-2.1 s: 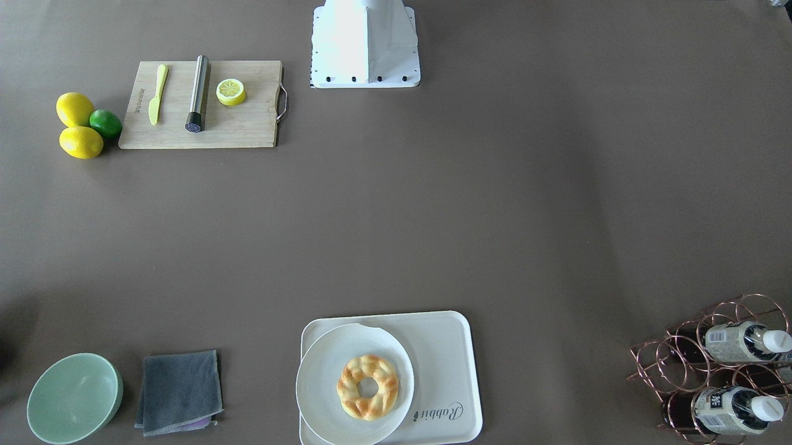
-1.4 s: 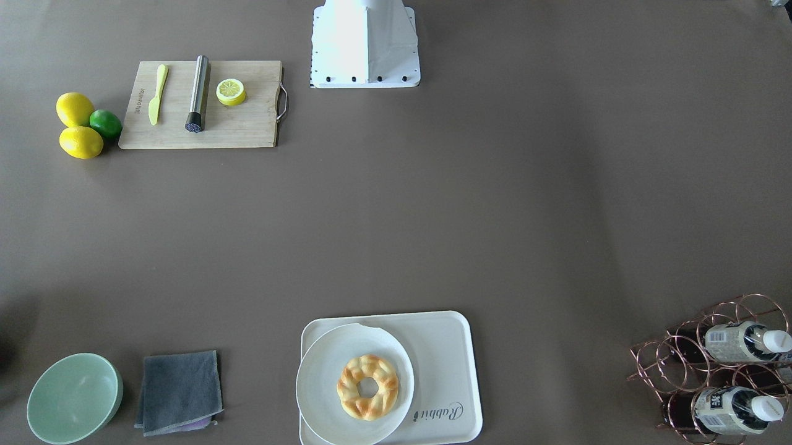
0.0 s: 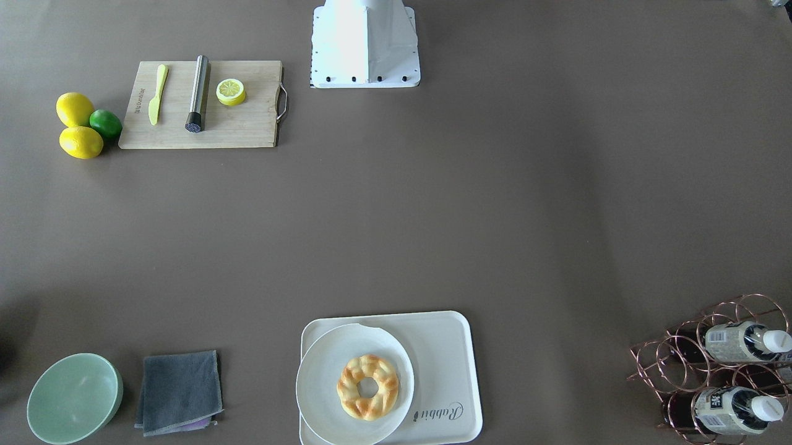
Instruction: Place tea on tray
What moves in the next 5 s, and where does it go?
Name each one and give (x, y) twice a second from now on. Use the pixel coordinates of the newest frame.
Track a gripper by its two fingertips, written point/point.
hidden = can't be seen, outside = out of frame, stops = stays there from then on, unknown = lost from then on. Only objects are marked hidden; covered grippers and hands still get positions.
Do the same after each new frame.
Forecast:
robot's left gripper: outside outside outside outside outside outside/(748, 244) outside/(747, 272) outside/(752, 311) (783, 323)/(725, 318) (782, 325)/(728, 320) outside/(744, 326)

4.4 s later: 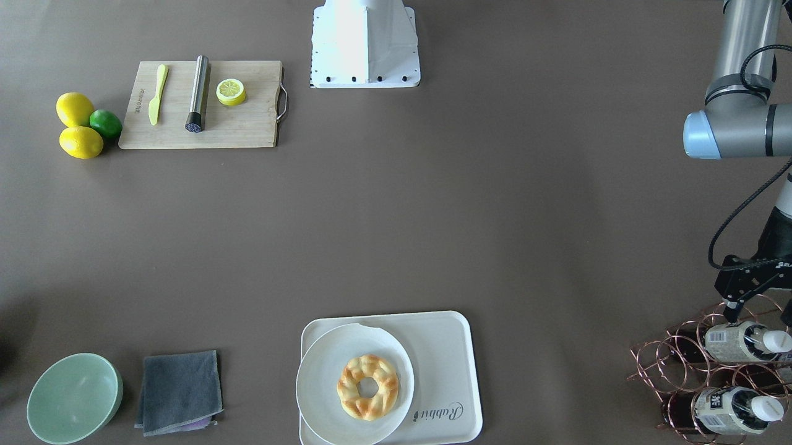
dark tea bottle with white cap: (729, 342) (729, 342) (729, 342) (729, 342) (730, 342) (740, 340) (748, 334) (750, 317) (752, 301) (591, 274) (451, 246)
robot's left gripper: (781, 325)/(727, 320) outside/(742, 325) outside/(751, 336) outside/(751, 342) (783, 346)/(761, 345) outside/(779, 346) outside outside outside/(775, 292) (616, 264)/(592, 266) (459, 218)/(437, 220)

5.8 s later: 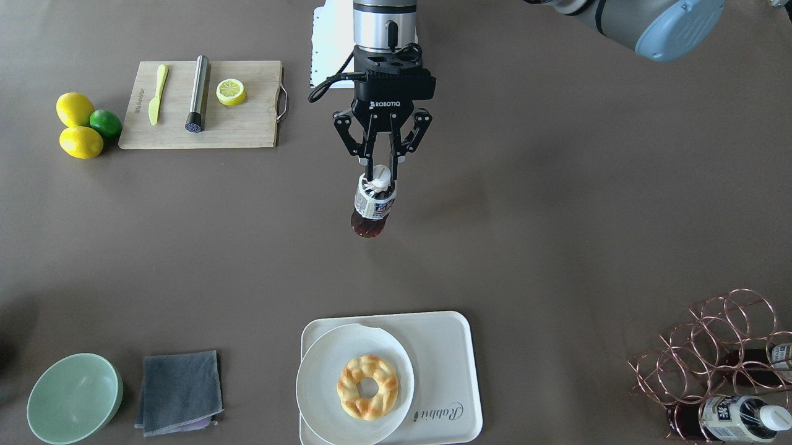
robot's left gripper: (383, 167)/(364, 169) (383, 163)/(364, 165) (387, 160)/(363, 161) (404, 151)/(351, 154) (434, 147)/(379, 148) (568, 186)/(506, 189) (747, 191)/(680, 201) outside outside outside outside
robot's right gripper: outside outside outside outside outside outside (71, 195)/(10, 197) (228, 173)/(170, 176) (304, 148)/(250, 148) (356, 128)/(303, 127) (384, 126)/(332, 124)

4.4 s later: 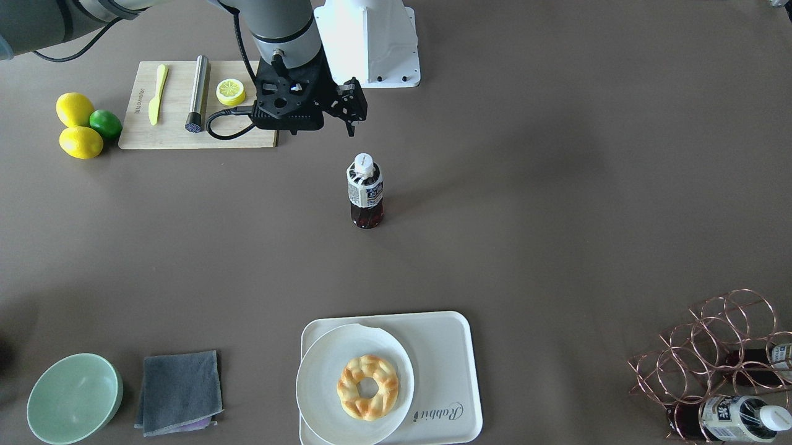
dark tea bottle with white cap: (365, 192) (365, 192) (365, 192) (365, 192) (365, 192) (365, 192) (365, 192) (370, 195) (381, 202) (396, 228) (418, 285)
robot's right gripper: (352, 130)/(300, 129) (381, 125)/(329, 124) (381, 150)/(328, 150) (390, 166)/(339, 168) (393, 158)/(344, 161) (385, 164)/(345, 166) (382, 162)/(350, 163) (375, 158)/(356, 159) (386, 158)/(364, 157) (431, 228)/(408, 225) (454, 293)/(431, 291)

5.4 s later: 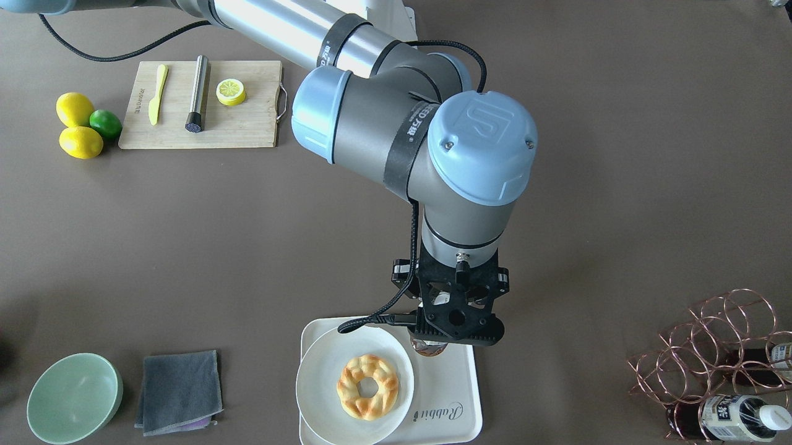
dark tea bottle with white cap: (433, 328) (433, 355) (439, 362) stops
robot's right gripper: (458, 321)/(435, 319) (455, 339)/(432, 338) (464, 334)/(442, 334) (469, 332)/(447, 332) (483, 332)/(437, 333) (497, 329)/(434, 331) (504, 293)/(436, 295) (427, 213)/(356, 209) (213, 178)/(140, 175) (7, 150)/outside outside

